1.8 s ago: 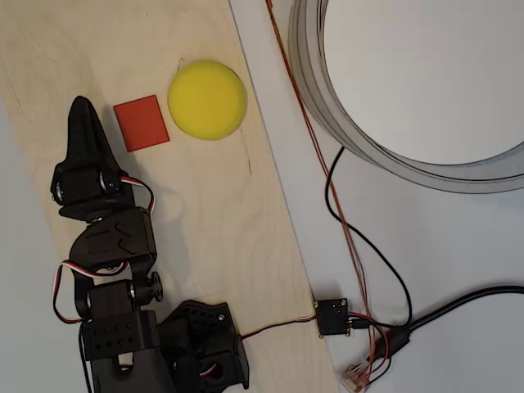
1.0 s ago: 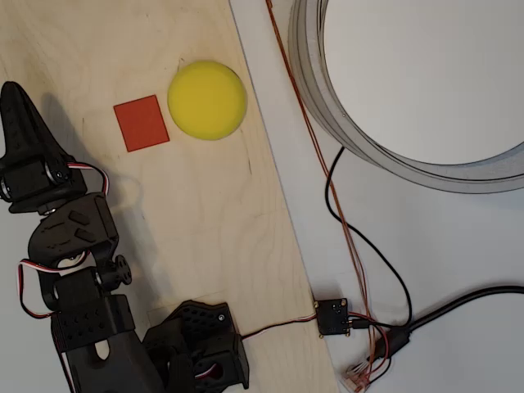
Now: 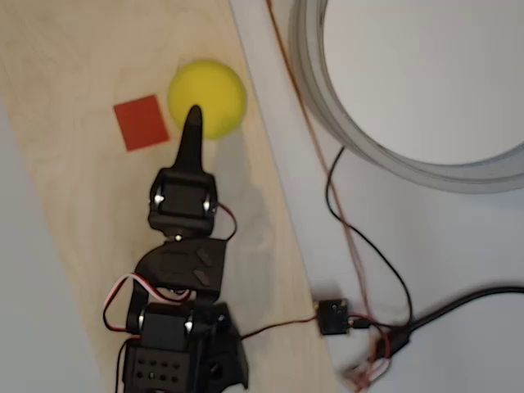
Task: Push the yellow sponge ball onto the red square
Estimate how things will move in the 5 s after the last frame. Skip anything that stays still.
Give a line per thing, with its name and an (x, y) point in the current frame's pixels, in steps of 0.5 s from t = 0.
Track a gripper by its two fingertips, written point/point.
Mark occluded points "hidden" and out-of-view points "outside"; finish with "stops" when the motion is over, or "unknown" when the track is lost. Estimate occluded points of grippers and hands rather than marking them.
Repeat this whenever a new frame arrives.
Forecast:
yellow sponge ball: (207, 100) (207, 100) (207, 100) (207, 100) (207, 99) (202, 102) (192, 108) (176, 114) (159, 119) (142, 125) (141, 123)
gripper: (200, 103)/(200, 103) (246, 136)/(246, 136) (256, 102)/(256, 102) (265, 73)/(265, 73) (249, 66)/(249, 66) (238, 64)/(238, 64) (213, 79)/(213, 79) (197, 82)/(197, 82) (163, 87)/(163, 86) (155, 86)/(155, 86) (152, 79)/(152, 79)

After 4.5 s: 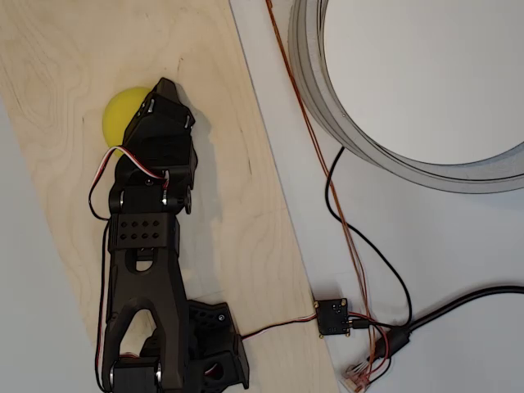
yellow sponge ball: (142, 125) (141, 123) (141, 121) (140, 119) (140, 119) (140, 119) (140, 119) (139, 117) (139, 116) stops
gripper: (155, 86)/(155, 86) (152, 79)/(152, 79) (150, 61)/(150, 61) (130, 102)/(130, 102) (144, 137)/(144, 137) (155, 164)/(155, 164) (155, 161)/(155, 161) (158, 155)/(158, 155) (157, 150)/(157, 150) (155, 149)/(155, 149) (142, 133)/(142, 133)

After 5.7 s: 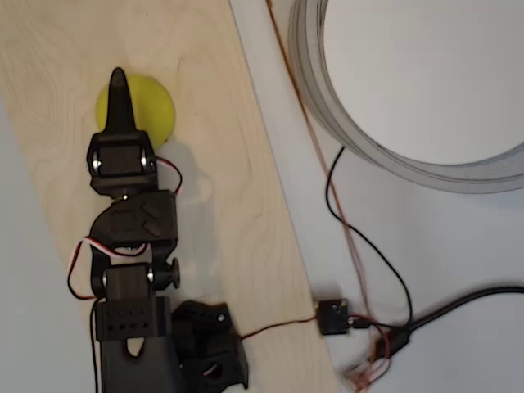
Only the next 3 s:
gripper: (119, 73)/(119, 73) (106, 49)/(106, 49) (95, 40)/(95, 40) (97, 51)/(65, 35) (94, 37)/(94, 37) (87, 41)/(60, 26) (88, 37)/(87, 36)

